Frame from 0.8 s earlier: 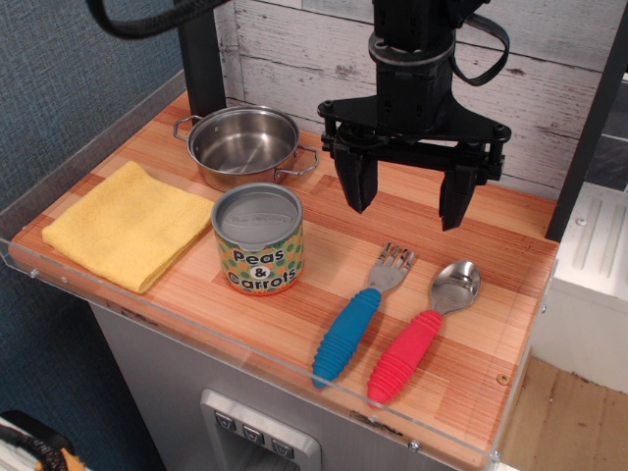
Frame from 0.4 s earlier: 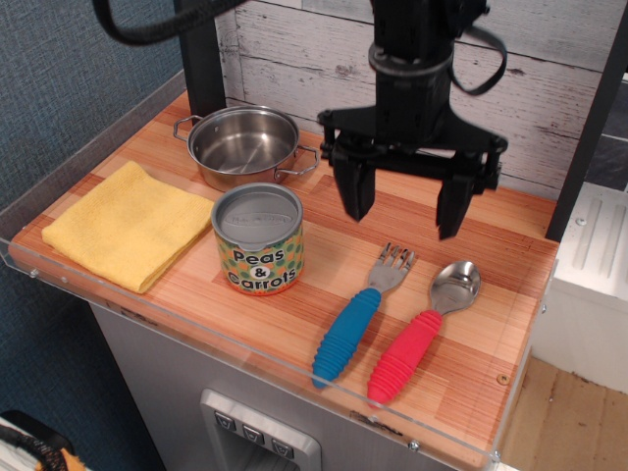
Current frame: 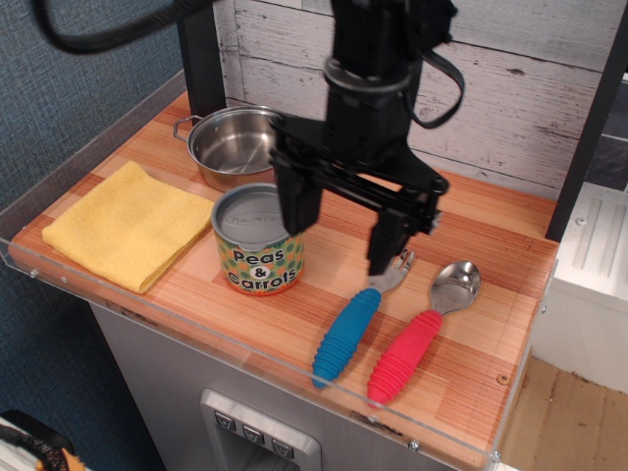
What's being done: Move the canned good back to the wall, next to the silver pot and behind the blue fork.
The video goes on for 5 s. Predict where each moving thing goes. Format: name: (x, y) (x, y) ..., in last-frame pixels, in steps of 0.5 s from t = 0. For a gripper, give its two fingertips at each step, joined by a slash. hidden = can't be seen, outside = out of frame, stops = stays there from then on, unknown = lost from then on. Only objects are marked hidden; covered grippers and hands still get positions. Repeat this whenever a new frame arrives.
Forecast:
peas and carrots can: (258, 238) (258, 238) (262, 236) (274, 230) (285, 224) (297, 217) (318, 202) (347, 190) (380, 179) (409, 174) (425, 174)
black robot gripper: (296, 234)/(378, 274) (208, 238)/(270, 287) (164, 237)/(212, 290) (187, 227)/(228, 277) (210, 217)/(245, 264) (232, 206)/(263, 249) (255, 189)/(289, 231) (286, 175)/(321, 216) (320, 164)/(358, 202) (348, 161)/(387, 199) (355, 157)/(394, 195)

